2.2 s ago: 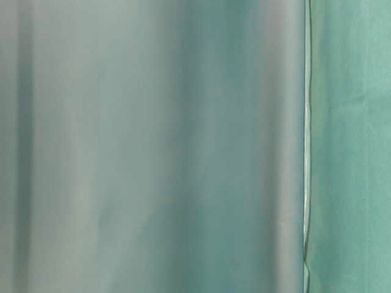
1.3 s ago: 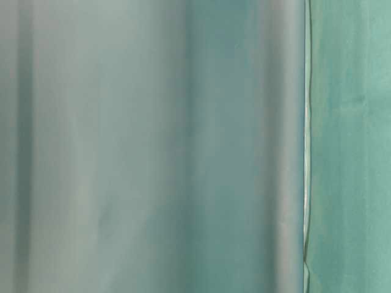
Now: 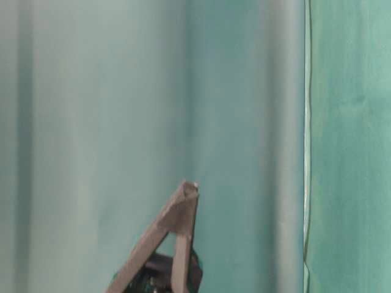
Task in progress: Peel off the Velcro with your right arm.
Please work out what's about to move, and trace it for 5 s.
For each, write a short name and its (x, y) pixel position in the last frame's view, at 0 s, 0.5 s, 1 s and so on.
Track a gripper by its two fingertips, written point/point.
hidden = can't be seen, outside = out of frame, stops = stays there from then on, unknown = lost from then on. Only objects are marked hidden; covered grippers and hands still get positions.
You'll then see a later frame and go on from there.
black Velcro strap: hidden hidden hidden hidden hidden hidden hidden hidden (314, 139) (284, 143) (244, 155)
right gripper: (195, 186)/(186, 182) (245, 178)/(231, 169) (339, 184)/(314, 173) (387, 175)/(356, 167) outside outside outside outside (332, 159)/(326, 153) (302, 159)/(295, 154) (260, 165)/(253, 160)

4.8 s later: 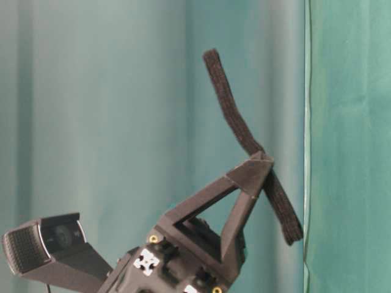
black Velcro strap: (252, 147) (231, 169) (242, 179) (237, 178) (242, 181) (243, 183) (242, 184) (241, 187) (242, 193) (243, 197) (244, 199)
left gripper: outside (177, 15)/(214, 0) (182, 62)/(227, 42) (199, 91)/(245, 73) (200, 97)/(245, 81) (203, 103)/(249, 87) (202, 112)/(252, 93) (205, 125)/(256, 109) (190, 144)/(240, 131) (188, 156)/(238, 145) (192, 160)/(234, 151)
right gripper: (269, 159)/(261, 154) (246, 176)/(238, 172) (254, 184)/(246, 179) (249, 181)/(241, 177) (254, 185)/(246, 180) (255, 186)/(247, 181) (256, 186)/(247, 181) (257, 186)/(248, 182) (258, 188)/(250, 183) (259, 188)/(251, 184) (262, 190)/(253, 185)

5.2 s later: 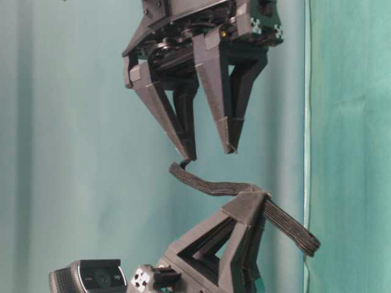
black Velcro strap: (245, 200) (249, 202) (252, 204) (254, 203) (254, 201) (254, 198) (252, 193) (252, 193) stops
left gripper: (192, 160)/(231, 153) (190, 160)/(229, 153) (188, 161)/(226, 154) (192, 158)/(230, 151) (200, 153)/(239, 145) (208, 147)/(247, 140) (203, 125)/(236, 119) (192, 122)/(224, 117) (191, 126)/(222, 122) (195, 130)/(223, 125) (194, 132)/(216, 127)
right gripper: (263, 191)/(255, 186) (266, 193)/(258, 188) (269, 195)/(261, 190) (270, 196)/(261, 191) (268, 195)/(260, 190) (266, 194)/(258, 189) (266, 194)/(258, 189) stops

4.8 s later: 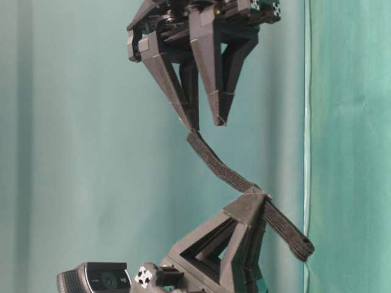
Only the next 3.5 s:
black Velcro strap: (249, 193) (249, 193) (248, 194) (248, 194) (250, 196) (251, 197) (250, 199) (252, 204)
left gripper: (195, 131)/(221, 125) (192, 134)/(208, 129) (194, 138)/(205, 136) (193, 139)/(202, 138) (194, 143)/(202, 142) (196, 146)/(202, 145) (202, 148)/(208, 147) (216, 162)/(222, 161)

